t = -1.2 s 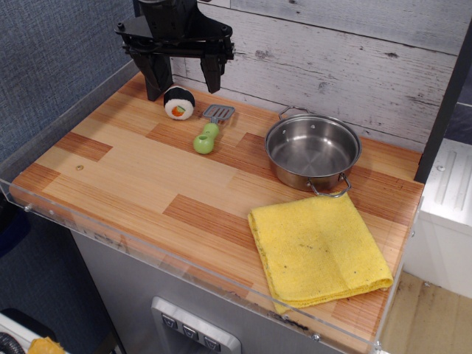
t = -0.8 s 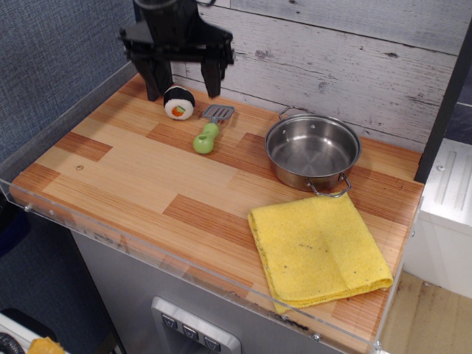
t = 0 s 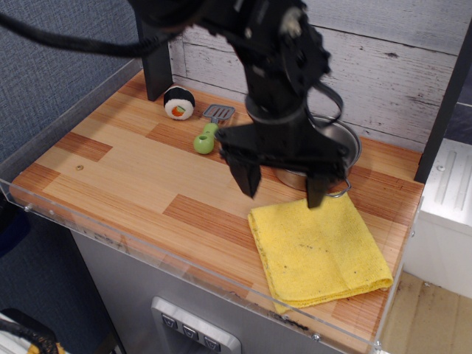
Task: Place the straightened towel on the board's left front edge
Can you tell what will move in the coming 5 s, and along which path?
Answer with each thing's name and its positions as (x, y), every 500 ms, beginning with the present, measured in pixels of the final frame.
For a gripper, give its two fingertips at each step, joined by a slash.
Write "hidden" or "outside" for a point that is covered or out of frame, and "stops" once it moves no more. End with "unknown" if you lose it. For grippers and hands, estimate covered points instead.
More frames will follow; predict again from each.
yellow folded towel: (317, 251) (317, 251) (317, 251) (317, 251) (302, 255) (245, 239) (191, 216) (145, 192) (105, 177) (92, 171) (91, 169)
black robot gripper: (251, 197)/(313, 208) (270, 228)/(335, 242) (284, 237)/(345, 253) (288, 249)/(348, 265) (274, 261)/(334, 277) (216, 244)/(275, 255) (163, 219)/(220, 225) (119, 196)/(174, 197) (80, 177)/(134, 174) (66, 168)/(121, 162) (66, 156)/(122, 149)

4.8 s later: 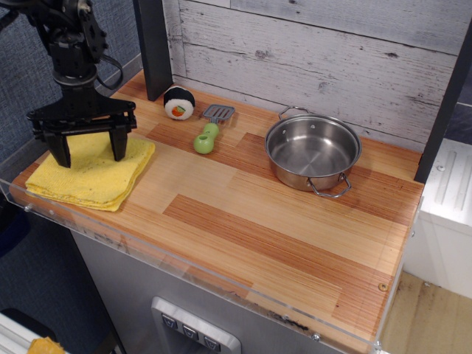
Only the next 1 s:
black robot gripper: (66, 167)/(119, 161) (65, 139)/(123, 130) (56, 109)/(119, 99)

